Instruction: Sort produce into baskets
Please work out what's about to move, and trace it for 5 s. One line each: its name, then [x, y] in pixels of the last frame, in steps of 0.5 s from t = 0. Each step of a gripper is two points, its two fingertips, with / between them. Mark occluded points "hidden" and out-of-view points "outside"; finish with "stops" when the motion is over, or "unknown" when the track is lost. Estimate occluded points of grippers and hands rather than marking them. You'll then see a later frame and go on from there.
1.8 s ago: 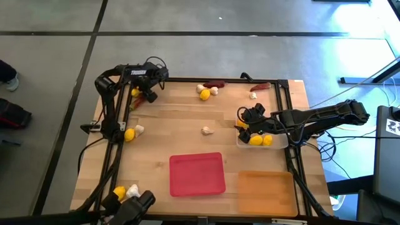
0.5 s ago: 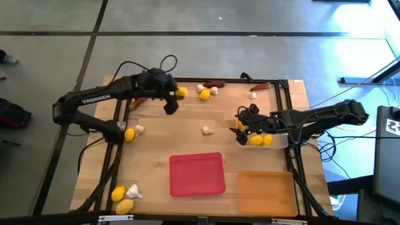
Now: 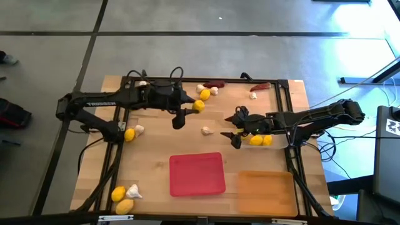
yellow lemon: [198, 106] [202, 117] [203, 118] [205, 112] [208, 119] [209, 125] [209, 128] [210, 127] [218, 127] [230, 127] hidden
robot's left gripper: [197, 104]/[198, 111] [203, 117]/[203, 124] [202, 115]/[203, 122] [204, 110]/[205, 116] [207, 117]/[207, 123] [209, 123]/[208, 131] [208, 125]/[207, 133] [208, 125]/[207, 133] [201, 121]/[199, 133] [194, 123]/[193, 134] [194, 122]/[194, 133]
robot's right gripper: [221, 133]/[225, 121] [218, 134]/[221, 122] [217, 135]/[219, 121] [217, 133]/[220, 118] [214, 135]/[216, 120] [209, 139]/[210, 124] [207, 134]/[208, 125] [207, 133]/[208, 125] [214, 132]/[215, 124] [243, 133]/[245, 127] [254, 132]/[257, 126]

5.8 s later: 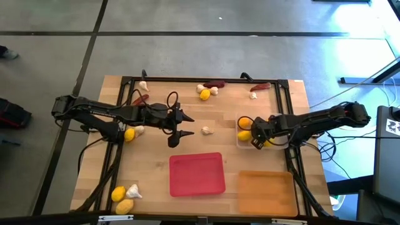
yellow lemon: [205, 94] [205, 94] [205, 94] [205, 94] [205, 94] [205, 94] [205, 94] [205, 94] [205, 94] [208, 94] [213, 98]
robot's left gripper: [194, 122]/[194, 133] [194, 122]/[194, 133] [197, 120]/[198, 131] [198, 105]/[203, 114] [203, 93]/[209, 100] [200, 90]/[207, 96] [201, 91]/[208, 97] [201, 93]/[206, 98] [202, 93]/[206, 98] [206, 93]/[209, 98] [210, 98]/[213, 104]
robot's right gripper: [257, 136]/[261, 131] [255, 138]/[261, 129] [235, 126]/[242, 116] [228, 123]/[234, 113] stops

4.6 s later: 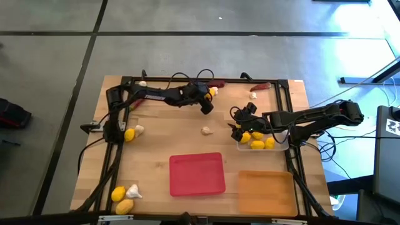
yellow lemon: [208, 94] [214, 99] [216, 110] [211, 117] [206, 123] [203, 126] [202, 127] [202, 127] [203, 128] [204, 128] [206, 126]
robot's left gripper: [206, 93]/[210, 98] [211, 99]/[214, 105] [212, 108]/[214, 115] [215, 119]/[216, 127] [206, 123]/[207, 131] [201, 121]/[202, 129] [201, 123]/[201, 130] stops
robot's right gripper: [229, 124]/[234, 113] [230, 124]/[235, 114] [231, 125]/[236, 114] [231, 125]/[236, 114] [228, 126]/[233, 116] [218, 136]/[220, 125] [208, 134]/[211, 125] [206, 131]/[210, 122] [202, 130]/[206, 121] [201, 128]/[203, 122] [202, 126]/[203, 122]

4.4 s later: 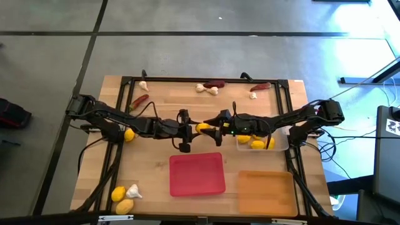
yellow lemon: [203, 129] [206, 126] [213, 125] [233, 126] [244, 126] hidden [251, 134] stops
robot's left gripper: [202, 126]/[202, 133] [202, 123]/[202, 133] [197, 122]/[198, 134] [192, 122]/[193, 134] [192, 122]/[193, 134] [192, 122]/[193, 134] [192, 122]/[193, 134] [191, 123]/[192, 134] [174, 124]/[176, 134] [164, 120]/[166, 131] [148, 124]/[153, 133]
robot's right gripper: [201, 128]/[204, 122] [202, 127]/[203, 122] [210, 124]/[212, 119] [234, 127]/[236, 122] [254, 126]/[257, 121] [249, 128]/[253, 123] [248, 130]/[252, 126] [245, 133]/[252, 124] [230, 128]/[238, 119] [228, 127]/[235, 117] [227, 127]/[234, 117]

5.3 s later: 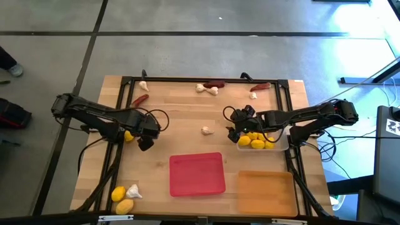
robot's left gripper: [138, 129]/[143, 138] [132, 128]/[137, 137] [127, 129]/[130, 138] [127, 129]/[130, 139] [129, 130]/[130, 140] [131, 128]/[134, 138] [129, 127]/[133, 136] [127, 129]/[132, 138] [128, 131]/[131, 140] [135, 135]/[138, 144] [134, 132]/[139, 140]

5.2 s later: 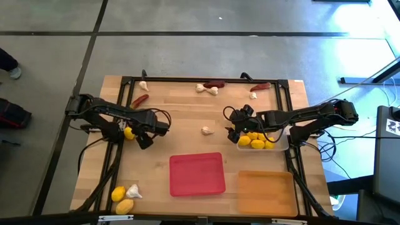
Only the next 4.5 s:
robot's left gripper: [133, 129]/[138, 137] [138, 131]/[141, 139] [139, 131]/[141, 140] [140, 129]/[141, 138] [148, 127]/[149, 136] [149, 126]/[151, 135] [134, 123]/[135, 132] [126, 127]/[127, 136] [127, 131]/[127, 140] [139, 133]/[138, 142]

